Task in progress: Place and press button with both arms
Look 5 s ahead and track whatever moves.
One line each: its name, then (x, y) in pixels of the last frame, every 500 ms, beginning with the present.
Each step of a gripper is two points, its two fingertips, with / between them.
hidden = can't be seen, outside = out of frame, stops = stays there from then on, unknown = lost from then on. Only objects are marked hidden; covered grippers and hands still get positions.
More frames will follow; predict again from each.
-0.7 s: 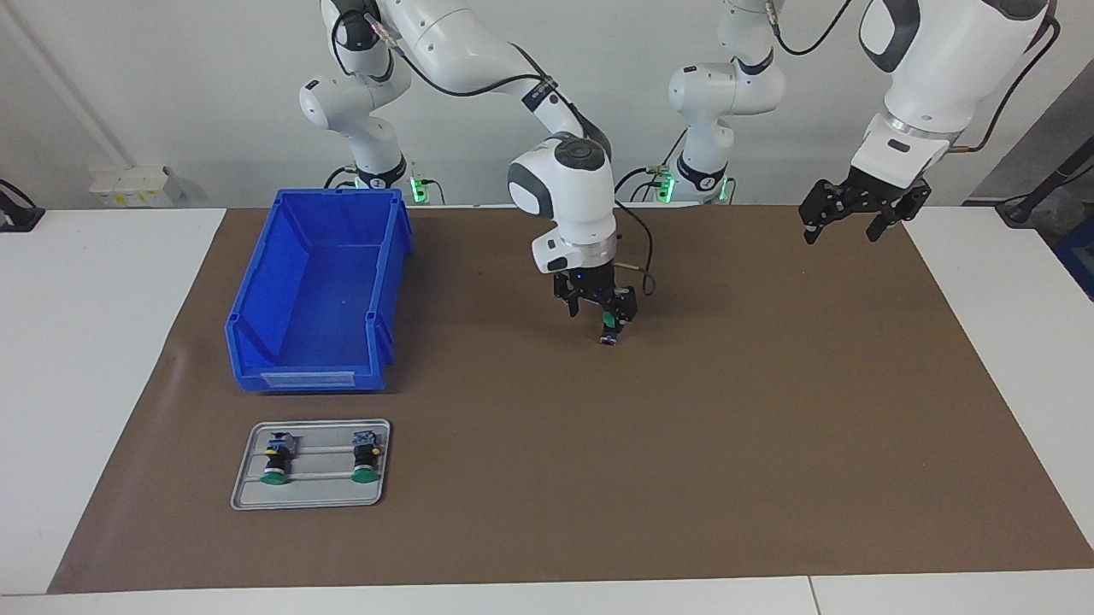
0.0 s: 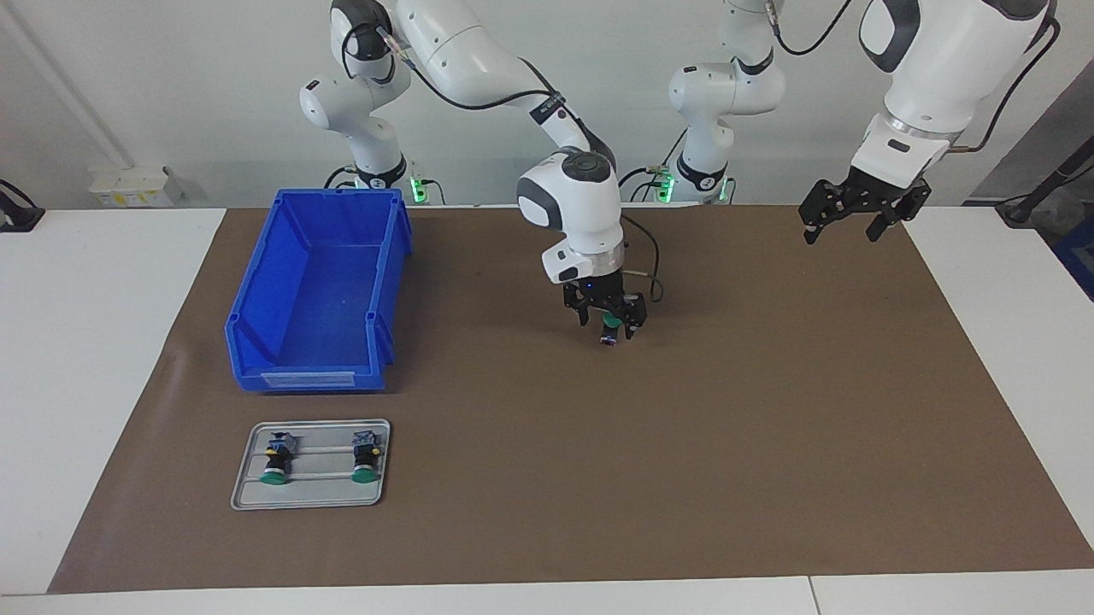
green push button: (610, 328) (610, 328) (611, 329) (571, 330) (471, 311) (315, 285) (296, 309) (318, 316) stops
robot's right gripper: (586, 325)/(628, 338) (594, 322)/(635, 333) (603, 327)/(625, 333) (581, 331)/(597, 336) (439, 302)/(458, 306) (297, 282)/(318, 283) (292, 311)/(310, 310) (312, 315)/(329, 314) (305, 322)/(336, 321) (258, 297)/(310, 300) (224, 247)/(280, 255)

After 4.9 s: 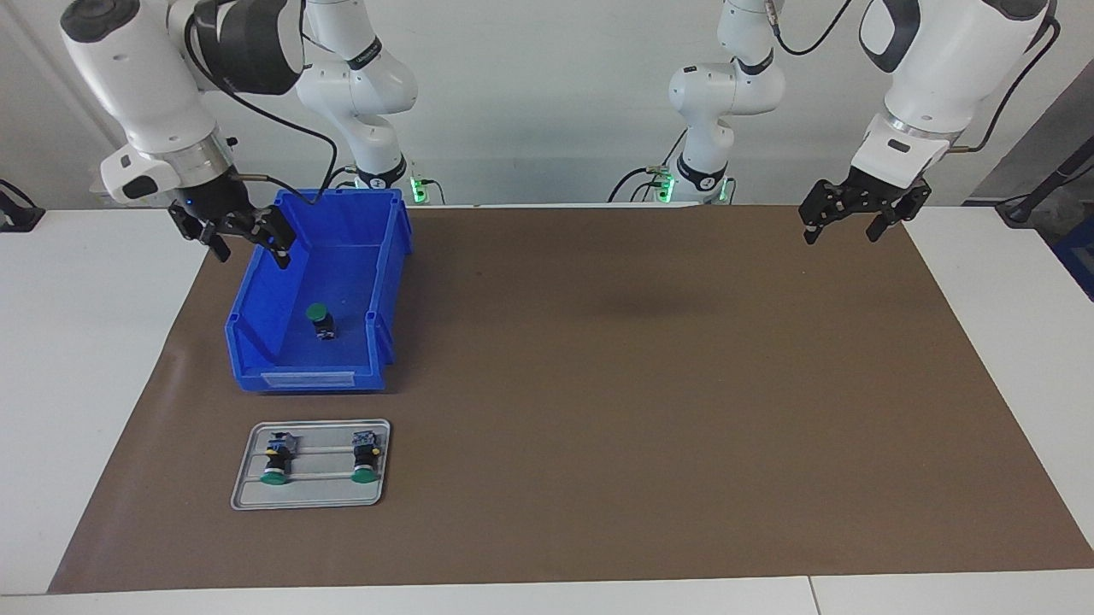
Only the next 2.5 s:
robot's right gripper: (227, 257)/(283, 263) (218, 208)/(276, 217) (222, 207)/(280, 216) stops

